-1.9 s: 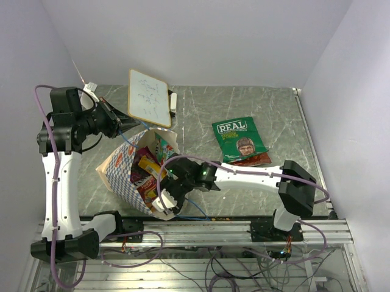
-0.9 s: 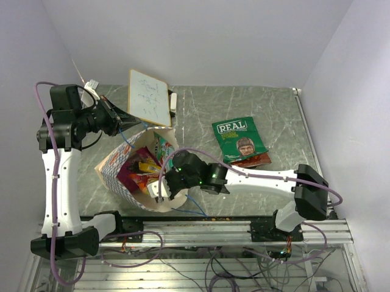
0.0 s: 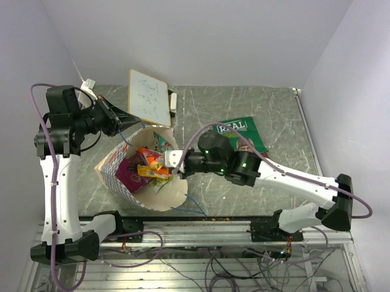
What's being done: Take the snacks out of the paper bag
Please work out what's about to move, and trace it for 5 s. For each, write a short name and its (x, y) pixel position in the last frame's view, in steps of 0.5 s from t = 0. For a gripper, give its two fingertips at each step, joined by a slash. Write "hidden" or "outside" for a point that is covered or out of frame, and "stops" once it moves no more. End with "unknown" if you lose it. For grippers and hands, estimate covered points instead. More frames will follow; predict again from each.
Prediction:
orange snack packet: (155, 162) (175, 153) (202, 129) (223, 120) (233, 125) (247, 128) (250, 133) (244, 131) (242, 124) stops
robot's right gripper: (165, 163)/(164, 162) (182, 152)/(182, 151) (209, 128)/(209, 127) (229, 113)/(230, 112) (235, 118)/(236, 117) (247, 116)/(248, 116) (241, 124)/(242, 124) (229, 130)/(235, 128) (222, 117)/(236, 110) (181, 140)/(191, 126) (147, 170)/(160, 158)

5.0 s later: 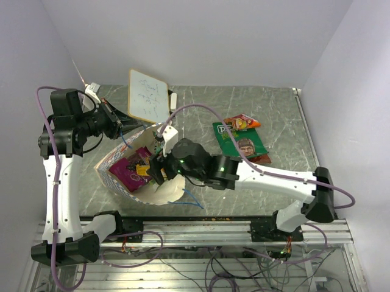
teal Fox's candy bag: (163, 154) (163, 154) (163, 154) (163, 153) (159, 149) (157, 147) (158, 146) (169, 138) (198, 120) (223, 124) (238, 134)
robot's right gripper: (147, 171)/(161, 158) (150, 170)/(171, 157) (151, 163)/(170, 158) (157, 159)/(176, 157) (161, 154)/(170, 154) (164, 155)/(167, 155) (166, 152)/(168, 151) (182, 148)/(184, 147) (214, 111)/(217, 111) (233, 117)/(235, 117) (248, 133)/(250, 134)

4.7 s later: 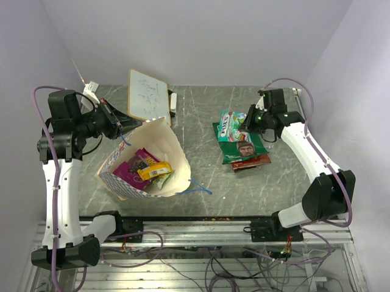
checkered paper bag: (146, 161) (145, 160) (145, 160) (145, 160) (147, 163) (149, 166) (150, 172) (150, 176) stops
teal Fox's candy bag: (235, 127) (242, 141) (246, 147) stops
yellow snack packet: (154, 170) (154, 170) (154, 170) (154, 170) (155, 171) (156, 173) (158, 175) (160, 178) stops
purple candy bag: (138, 170) (138, 169) (138, 169) (138, 169) (139, 170) (140, 170) (143, 171) (146, 173) stops
robot's left gripper: (141, 122)/(141, 122) (144, 123)/(144, 123) (148, 131)/(148, 131) (149, 130)/(149, 130) (154, 131)/(154, 131) (155, 139)/(155, 139) (155, 134)/(155, 134) (156, 129)/(156, 129) (155, 133)/(155, 133) stops
robot's right gripper: (240, 129)/(242, 130) (249, 142)/(251, 142) (253, 147)/(256, 148) (252, 142)/(266, 144) (247, 132)/(263, 136) (207, 125)/(222, 124) (173, 166)/(180, 155) (160, 189)/(162, 183) (155, 195)/(158, 185) (163, 198)/(159, 187) (168, 198)/(162, 187)

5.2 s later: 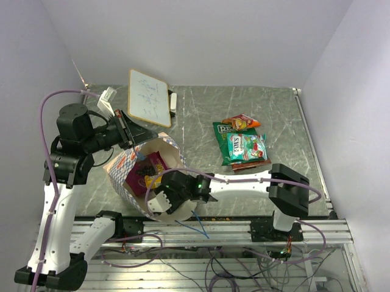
small light green packet: hidden hidden hidden (167, 170) (198, 130) (228, 113) (244, 127) hidden (244, 131) stops
robot's left gripper: (157, 134)/(157, 134) (156, 136)/(156, 136) (155, 137)/(155, 137) (156, 138)/(156, 138) (155, 139)/(155, 139) (156, 138)/(156, 138) (155, 136)/(155, 136) (155, 136)/(155, 136) (155, 140)/(155, 140) (157, 145)/(157, 145) (156, 147)/(156, 147)
robot's right gripper: (171, 197)/(164, 187) (165, 186)/(164, 185) (165, 180)/(164, 179) (173, 171)/(173, 170) (212, 126)/(213, 125) (232, 111)/(233, 111) (249, 125)/(250, 126) (253, 132)/(254, 133) (244, 128)/(251, 138) (187, 164)/(195, 152) (161, 184)/(154, 169)

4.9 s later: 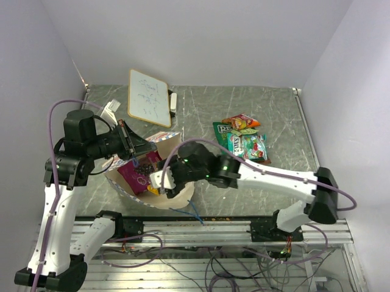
yellow snack packet: (162, 180) (162, 179) (161, 172) (159, 162) (178, 148) (201, 135) hidden hidden hidden (247, 141) (248, 142)
robot's left gripper: (156, 146)/(156, 146) (156, 146)/(156, 146) (156, 146)/(156, 146) (155, 145)/(155, 145) (154, 143)/(154, 143) (153, 142)/(153, 142) (153, 142)/(153, 142) (156, 142)/(156, 142) (157, 147)/(157, 147) (157, 142)/(157, 142) (158, 134)/(158, 134)
robot's right gripper: (162, 185)/(157, 168) (166, 190)/(156, 179) (162, 180)/(160, 177) (160, 169)/(159, 168) (178, 151)/(178, 150) (220, 127)/(221, 126) (242, 144)/(242, 143) (249, 144)/(249, 140) (229, 142)/(232, 129) (175, 167)/(172, 150) (157, 186)/(151, 172)

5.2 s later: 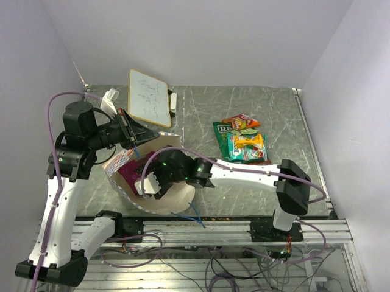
robot's left gripper: (158, 134)/(158, 134) (160, 134)/(160, 134) (159, 136)/(159, 136) (158, 136)/(158, 136) (158, 136)/(158, 136) (157, 137)/(157, 137) (153, 139)/(153, 139) (154, 132)/(154, 132) (155, 129)/(155, 129) (156, 135)/(156, 135) (157, 132)/(157, 132)
robot's right gripper: (153, 183)/(146, 169) (149, 185)/(140, 164) (145, 178)/(137, 157) (143, 174)/(138, 162) (142, 171)/(140, 168) (143, 168)/(142, 167) (150, 164)/(150, 163) (151, 168)/(148, 158) (152, 179)/(144, 161) (160, 184)/(159, 164) (149, 173)/(157, 155)

